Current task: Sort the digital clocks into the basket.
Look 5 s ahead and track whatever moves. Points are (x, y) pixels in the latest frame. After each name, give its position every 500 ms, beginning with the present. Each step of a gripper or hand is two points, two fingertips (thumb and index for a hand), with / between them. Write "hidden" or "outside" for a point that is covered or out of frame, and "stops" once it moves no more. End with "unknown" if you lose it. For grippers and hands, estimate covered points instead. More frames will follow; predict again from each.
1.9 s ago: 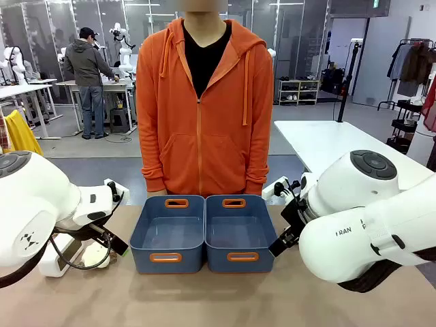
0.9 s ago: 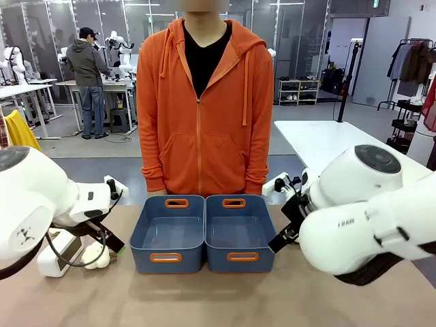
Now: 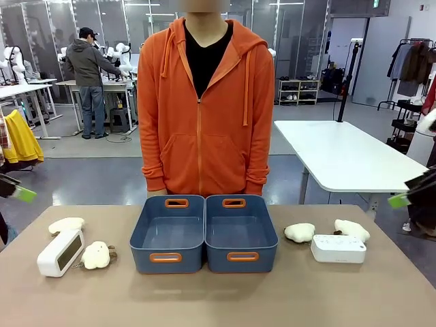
white plush sheep: (97, 255) (97, 255) (97, 255) (97, 256) (110, 230) (123, 203) (192, 180) (219, 214) (236, 234) stops
hand on the left: (165, 207)/(159, 215) (168, 204)/(162, 212) (127, 198)/(123, 206) (123, 247)/(107, 263) (128, 224)/(115, 238) (132, 201)/(124, 213) (198, 167)/(190, 184) (226, 183)/(222, 198) (213, 176)/(213, 186) (161, 207)/(157, 215) (158, 210)/(154, 218)
hand on the right: outside outside (245, 207)/(249, 215) (241, 201)/(245, 209) (249, 204)/(253, 212) (256, 207)/(260, 214) (265, 206)/(268, 213) (267, 203)/(271, 208) (264, 200)/(268, 205) (253, 196)/(258, 201) (253, 192)/(259, 197)
robot's left gripper: (31, 198)/(18, 186) (16, 193)/(4, 182) stops
robot's right gripper: (408, 189)/(392, 203) (417, 188)/(402, 202) (417, 188)/(403, 202) (417, 188)/(403, 202) (417, 188)/(402, 202) (417, 188)/(402, 202) (417, 188)/(402, 202) (417, 188)/(402, 202) (380, 203)/(382, 227) (340, 222)/(349, 243) (338, 227)/(345, 248)

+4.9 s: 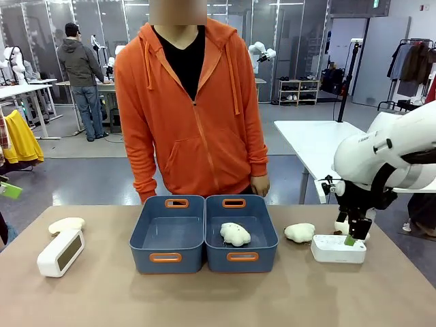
white digital clock: (339, 249) (339, 249) (339, 249) (342, 229) (323, 200) (216, 193) (171, 213) (164, 234) (165, 245) stops
white plush sheep: (300, 233) (300, 233) (300, 233) (300, 233) (300, 233) (300, 233) (299, 233) (281, 212) (241, 213) (234, 219) (235, 220)
hand on the left: (157, 211)/(153, 218) (159, 210)/(155, 218) (173, 204)/(168, 213) (188, 201)/(183, 210) (197, 200)/(192, 209) (198, 200)/(193, 209) outside outside outside outside outside
hand on the right: (253, 191)/(259, 197) (253, 194)/(259, 200) (257, 201)/(262, 207) (265, 204)/(270, 211) (274, 204)/(278, 211) (276, 201)/(280, 208) (282, 205)/(287, 215) (274, 206)/(283, 220) (235, 214)/(249, 223) (272, 193)/(279, 200) outside
robot's right gripper: (340, 225)/(348, 246) (330, 238)/(339, 259) (332, 254)/(334, 259) (334, 239)/(340, 255) (322, 192)/(327, 210) (201, 186)/(200, 206) (168, 211)/(166, 230) (164, 219)/(159, 240) (167, 213)/(162, 235) (166, 218)/(161, 240) (165, 216)/(160, 238)

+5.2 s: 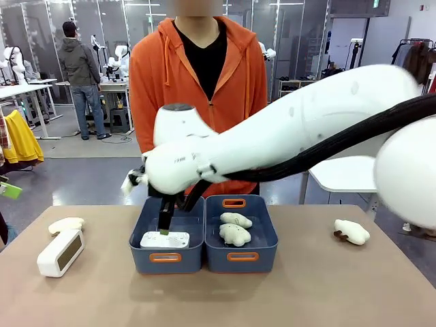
white plush sheep: (66, 226) (66, 226) (66, 226) (66, 226) (66, 226) (66, 226) (66, 226) (90, 219) (132, 188) (205, 186) (231, 218)
hand on the left: outside outside outside (186, 202)/(181, 210) (145, 202)/(130, 210) (104, 203)/(80, 211) (75, 227)/(42, 235) (102, 222)/(79, 229) (142, 184)/(125, 202) (215, 176)/(207, 198) (247, 209)/(243, 228)
hand on the right: outside (260, 181)/(264, 186) (265, 194)/(267, 199) (267, 208)/(272, 215) outside outside outside outside (260, 208)/(264, 215) (267, 206)/(271, 213) (277, 203)/(281, 209)
robot's left gripper: (17, 195)/(5, 183) (17, 195)/(5, 183) (17, 195)/(5, 183) (17, 195)/(5, 183) (21, 198)/(7, 186) (25, 202)/(7, 191) outside outside (32, 198)/(8, 191) (58, 234)/(25, 229) (68, 241)/(38, 238)
robot's right gripper: (172, 212)/(165, 233) (236, 182)/(221, 194) (313, 188)/(293, 198) (329, 193)/(309, 203) stops

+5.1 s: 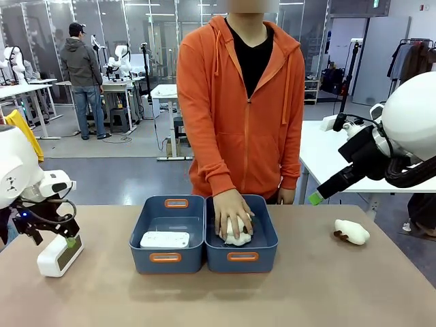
white digital clock: (61, 253) (61, 253) (55, 246) (56, 225) (87, 209) (129, 206) (164, 206) (165, 218) (166, 228) stops
white plush sheep: (352, 232) (352, 232) (352, 232) (352, 232) (351, 232) (351, 232) (349, 232) (339, 225) (323, 208) (276, 191) (243, 209)
hand on the left: (253, 215)/(251, 234) (231, 179)/(231, 189) (179, 200)/(175, 208) (164, 205)/(160, 214) (173, 203)/(169, 212) (180, 200)/(175, 209) (187, 197)/(181, 206) (195, 196)/(189, 205) (198, 196)/(192, 205) (190, 195)/(184, 204) (184, 193)/(179, 201)
hand on the right: (279, 202)/(283, 208) (266, 201)/(271, 206) (258, 198)/(263, 204) (257, 196)/(263, 203) (270, 202)/(280, 210) (300, 218)/(320, 225) (325, 230)/(351, 237) (328, 225)/(348, 235) (315, 208)/(330, 214) (272, 183)/(280, 199) (240, 195)/(242, 216)
robot's left gripper: (70, 244)/(41, 241) (68, 265)/(54, 263) (67, 263)/(56, 262) (44, 230)/(34, 225) (97, 228)/(95, 218) (156, 212)/(155, 200) (162, 218)/(161, 207) (162, 229)/(161, 214) (163, 228)/(161, 209) (163, 230)/(161, 210) (163, 223)/(161, 203)

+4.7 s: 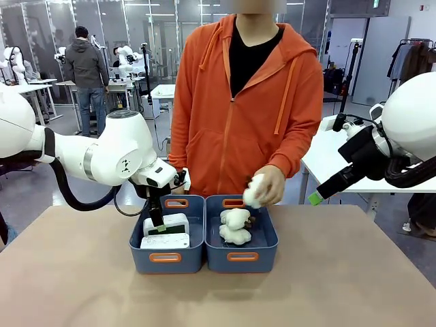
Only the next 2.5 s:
white plush sheep: (255, 191) (234, 221) (225, 235) stops
hand on the left: (186, 194)/(181, 203) (182, 193)/(177, 200) (186, 194)/(180, 201) (191, 197)/(186, 205) (182, 202)/(178, 211) (177, 205)/(173, 214)
hand on the right: (254, 178)/(258, 200) (230, 206)/(232, 226) (229, 204)/(231, 222) (244, 185)/(246, 201) (257, 183)/(259, 192) (265, 181)/(267, 187)
robot's left gripper: (163, 230)/(161, 210) (158, 202)/(157, 184) (107, 173)/(107, 157) (64, 191)/(55, 176) stops

